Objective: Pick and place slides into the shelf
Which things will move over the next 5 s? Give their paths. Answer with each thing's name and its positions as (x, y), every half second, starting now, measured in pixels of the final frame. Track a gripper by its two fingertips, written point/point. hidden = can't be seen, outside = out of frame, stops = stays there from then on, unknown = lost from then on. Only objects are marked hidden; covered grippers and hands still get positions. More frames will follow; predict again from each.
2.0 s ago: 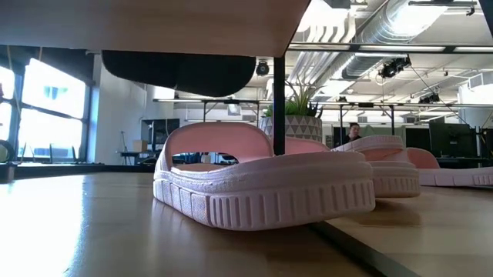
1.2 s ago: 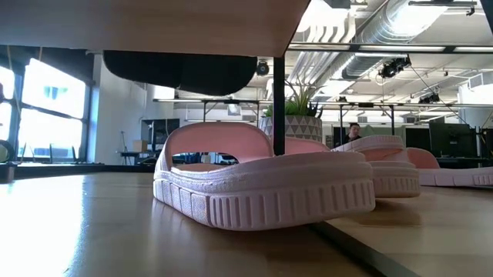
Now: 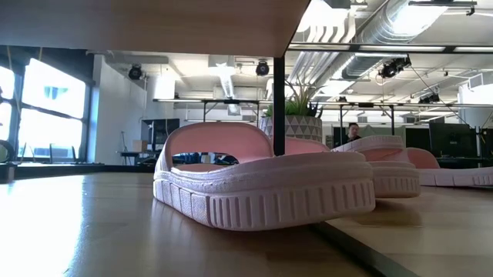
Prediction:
right gripper: outside outside outside (297, 12)/(334, 24) (296, 12)/(334, 25) (289, 19)/(319, 27) (281, 27)/(297, 29) outside outside outside outside

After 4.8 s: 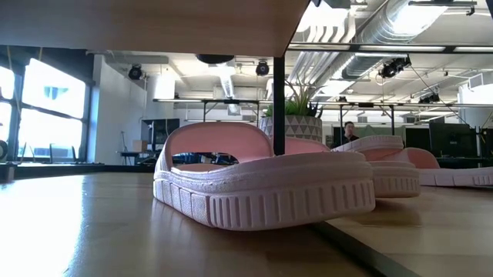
black slide sandal: (215, 47) (219, 51) (220, 51) (219, 48) (204, 48) (126, 75) (65, 99) (35, 114) (32, 98) (25, 99) (21, 116)
left gripper: outside outside outside outside outside (104, 58)/(112, 68) (94, 74)/(102, 84) (77, 102)/(85, 112) (70, 92)/(78, 103) (64, 98)/(72, 108) (63, 109)/(71, 121)

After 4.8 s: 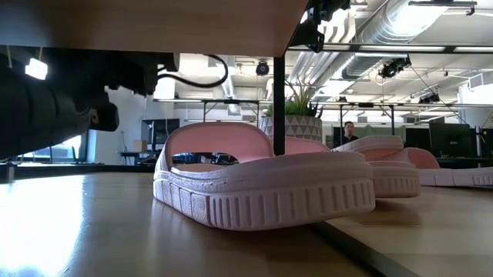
black slide sandal: (23, 108) (19, 129) (14, 150) (12, 163) (12, 163) (12, 163) (11, 163) (5, 165) (5, 165) (0, 167) (0, 170)
pink slide sandal: (254, 180) (254, 180) (254, 180) (254, 180) (254, 180) (254, 180) (252, 180) (245, 184) stops
left gripper: (62, 106)/(69, 115) (65, 114)/(73, 128) (68, 121)/(77, 141) (109, 132)/(116, 143) (134, 163)/(139, 162) (107, 168)/(112, 167) (82, 168)/(88, 168) (83, 168)/(89, 168) (78, 168)/(84, 167) (50, 165)/(55, 164) (36, 165)/(42, 163)

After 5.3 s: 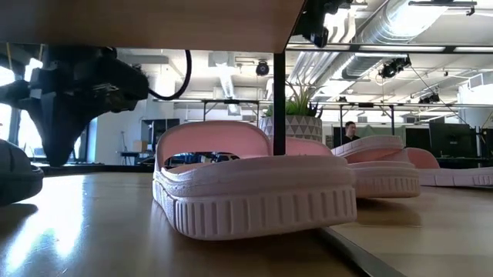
pink slide sandal: (343, 170) (343, 170) (343, 170) (343, 170) (343, 170) (343, 170) (343, 170) (344, 170) (364, 161) (387, 164) (399, 174)
left gripper: (53, 167)/(60, 166) (76, 165)/(83, 165) (140, 125)/(145, 123) (197, 90)/(189, 101) (205, 87)/(189, 109) (197, 92)/(177, 115) (190, 96)/(168, 121) (190, 96)/(168, 121) (191, 96)/(169, 121) (196, 97)/(174, 124) (204, 100)/(182, 131)
right gripper: (276, 28)/(286, 38) (288, 11)/(302, 16) (311, 24)/(320, 24) (318, 69)/(322, 68) (315, 97)/(320, 98) (317, 108)/(325, 112) (317, 125)/(328, 131) (314, 148)/(323, 154) (332, 150)/(338, 154) (376, 147)/(383, 154) (401, 148)/(418, 159)

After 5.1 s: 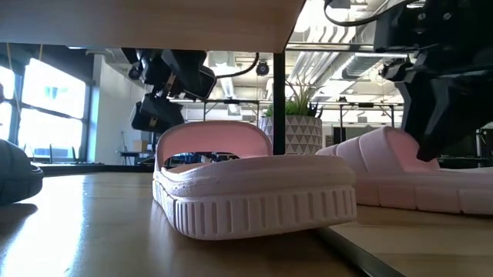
pink slide sandal: (245, 184) (245, 184) (245, 184) (245, 184) (245, 184) (245, 182) (245, 178) (246, 174) (229, 176) (156, 161) (91, 176)
left gripper: (205, 100)/(184, 132) (211, 129)/(183, 156) (210, 154)/(180, 171) (203, 156)/(175, 175) (197, 160)/(177, 175) (193, 162)/(179, 173) (191, 162)/(180, 172) (189, 162)/(181, 171) (193, 154)/(185, 163) (178, 130)/(173, 139) (162, 138)/(158, 148)
right gripper: (402, 148)/(422, 161) (431, 105)/(453, 102) (433, 91)/(439, 92) (432, 98)/(439, 99) (419, 104)/(425, 105) (409, 107)/(415, 109) (410, 108)/(416, 109) (410, 109)/(416, 110) (406, 107)/(412, 108) (402, 106)/(407, 107) (395, 104)/(401, 105)

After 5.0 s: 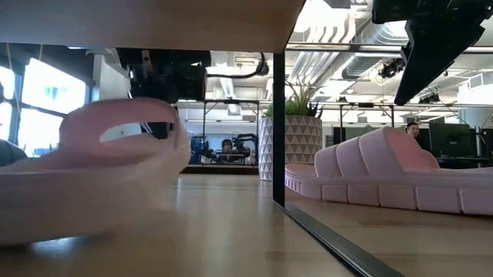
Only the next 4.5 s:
pink slide sandal: (91, 176) (68, 135) (63, 123) (66, 141) (70, 161) (74, 174) stops
left gripper: (162, 138)/(158, 148) (145, 125)/(147, 136) (142, 118)/(144, 129) (145, 131)/(147, 142) (143, 145)/(152, 157) (156, 149)/(167, 164) (184, 138)/(184, 156) (185, 131)/(184, 151) (180, 129)/(180, 150) (178, 129)/(178, 149)
right gripper: (395, 104)/(401, 105) (391, 102)/(398, 104) (391, 102)/(398, 104) (390, 101)/(396, 103) (389, 101)/(395, 103) (369, 95)/(375, 101) (313, 82)/(318, 91) (278, 80)/(284, 84) (291, 73)/(296, 77) (287, 88)/(293, 93)

